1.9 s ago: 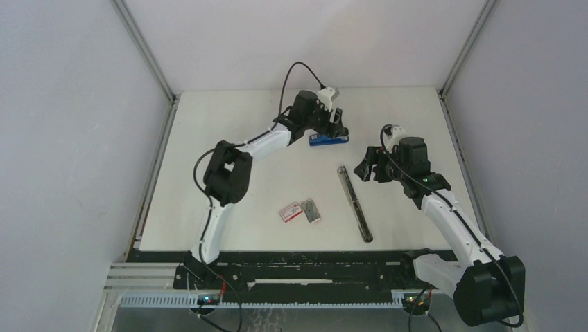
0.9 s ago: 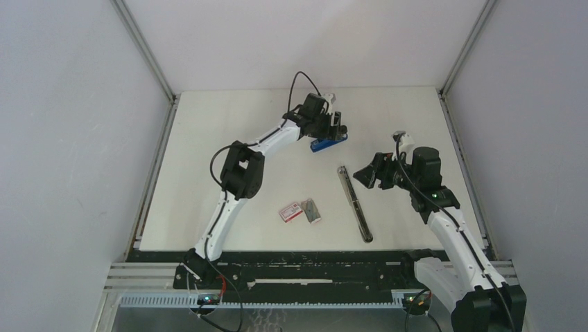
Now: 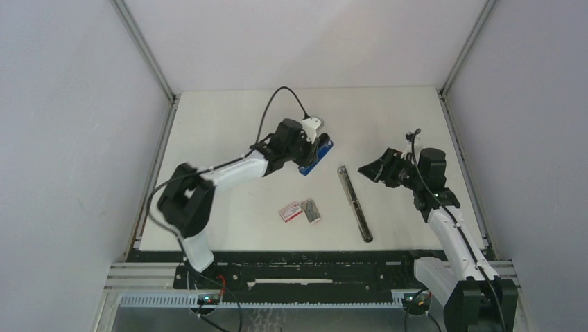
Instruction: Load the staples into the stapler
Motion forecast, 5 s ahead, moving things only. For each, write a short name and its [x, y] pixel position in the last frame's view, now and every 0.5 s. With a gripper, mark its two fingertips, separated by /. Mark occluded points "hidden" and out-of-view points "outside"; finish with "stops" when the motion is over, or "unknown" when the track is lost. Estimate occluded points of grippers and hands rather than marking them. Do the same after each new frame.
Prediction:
blue stapler: [316, 156] [321, 175] [325, 191] [325, 192] [329, 183] [331, 181] [333, 183] [339, 179] stops
robot's left gripper: [313, 156]/[318, 159] [322, 181]/[324, 186] [321, 189]/[323, 194] [321, 190]/[323, 196] [311, 157]/[329, 177] [318, 158]/[340, 168] [316, 162]/[338, 171] [292, 167]/[313, 172] [324, 156]/[346, 166] [324, 168]/[344, 176] [315, 166]/[328, 170]
robot's right gripper: [360, 169]/[371, 172] [354, 169]/[359, 173] [345, 176]/[348, 178] [338, 182]/[339, 182] [336, 178]/[337, 178] [339, 177]/[339, 177] [344, 176]/[345, 176] [354, 172]/[354, 172] [346, 178]/[347, 178] [348, 175]/[348, 176] [354, 175]/[355, 175]

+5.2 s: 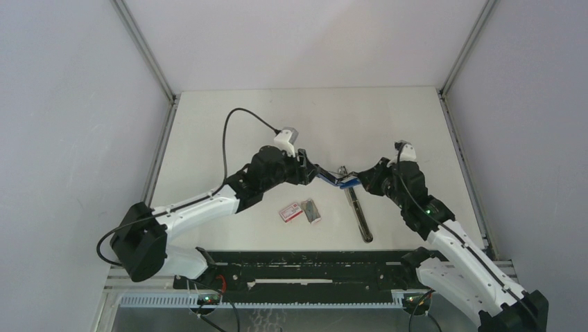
blue stapler: [337, 179] [337, 174] [310, 172] [283, 180] [283, 181] [283, 181] [283, 181] [279, 182] stops
robot's left gripper: [306, 166]/[318, 169] [273, 175]/[287, 175] [241, 158]/[262, 158] [252, 167]/[272, 169] [254, 174]/[273, 174] [252, 174]/[271, 174] [250, 180]/[267, 179] [250, 186]/[265, 183] [257, 187]/[273, 187] [264, 191]/[276, 194] [269, 192]/[274, 193]
robot's right gripper: [358, 175]/[359, 175] [360, 167]/[361, 167] [335, 160]/[336, 160] [311, 165]/[312, 166] [311, 164]/[315, 167] [323, 161]/[327, 164] [312, 162]/[318, 161] [311, 172]/[316, 172] [304, 169]/[314, 167] [295, 154]/[308, 150] [308, 159]/[317, 157]

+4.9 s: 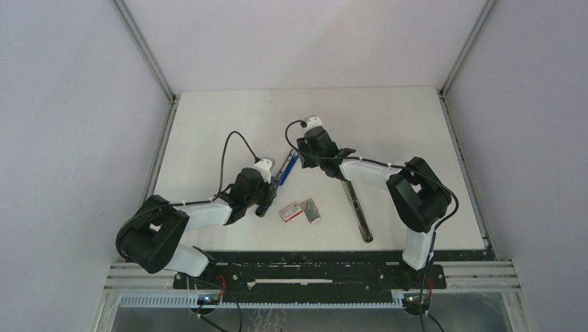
robot's left gripper: [270, 192]/[275, 194] [264, 190]/[281, 196] [247, 172]/[268, 175] [244, 177]/[266, 179] [244, 177]/[266, 179] [245, 179]/[267, 181] [247, 182]/[268, 184] stops
robot's right gripper: [304, 157]/[313, 154] [307, 160]/[318, 158] [306, 193]/[316, 192] [308, 199]/[314, 199] [307, 201]/[313, 201] [308, 200]/[311, 200] [308, 193]/[311, 192] [315, 196]/[319, 195] [317, 195]/[324, 194] [318, 199]/[325, 197] [306, 201]/[313, 198]

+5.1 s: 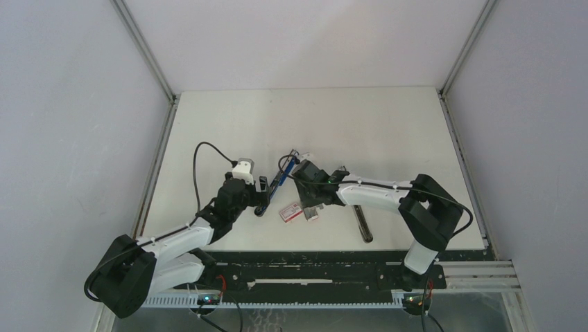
strip of staples: [311, 212] [310, 212] [310, 213] [310, 213] hidden hidden hidden [350, 188] stops
robot's right gripper: [303, 202]/[309, 199] [303, 207]/[308, 205] [302, 208]/[306, 206] [304, 208]/[306, 207] [309, 182]/[310, 182] [347, 185]/[348, 184] [349, 176]/[350, 176] stops

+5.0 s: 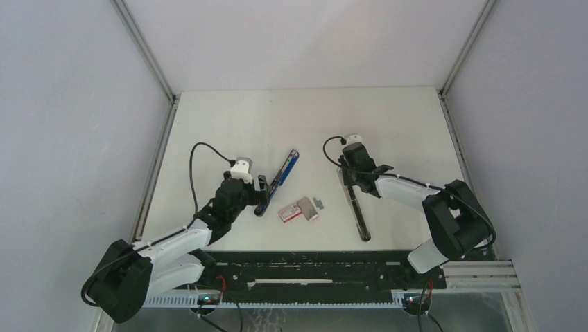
strip of staples: [316, 202] [316, 202] [316, 202] [316, 202] hidden [313, 188] [306, 190] [309, 188] [312, 187] [312, 187] hidden
robot's right gripper: [346, 176]/[349, 175] [343, 176]/[352, 174] [310, 193]/[316, 190] [311, 199]/[315, 197] [314, 198]/[315, 197] [312, 188]/[312, 187] [305, 184]/[306, 184] [308, 182]/[308, 183] [311, 181]/[312, 181] [315, 180]/[322, 180] [304, 182]/[314, 179]

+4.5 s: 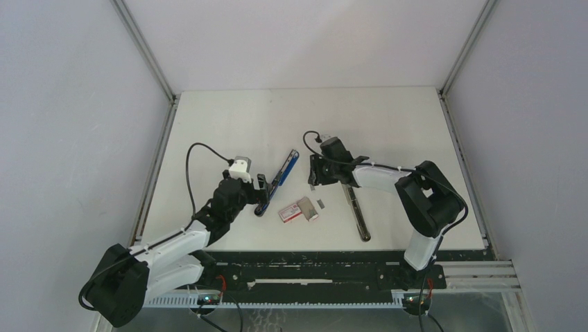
strip of staples: [312, 187] hidden hidden hidden hidden [345, 178] [345, 178] [345, 178] [345, 177] [345, 177] hidden
robot's right gripper: [310, 181]/[318, 180] [307, 185]/[317, 182] [310, 184]/[315, 182] [313, 182]/[315, 181] [340, 170]/[342, 170] [342, 170]/[344, 169] [345, 168]/[347, 168] [344, 169]/[346, 168] [343, 167]/[346, 166] [342, 168]/[349, 166] [324, 178]/[332, 175]

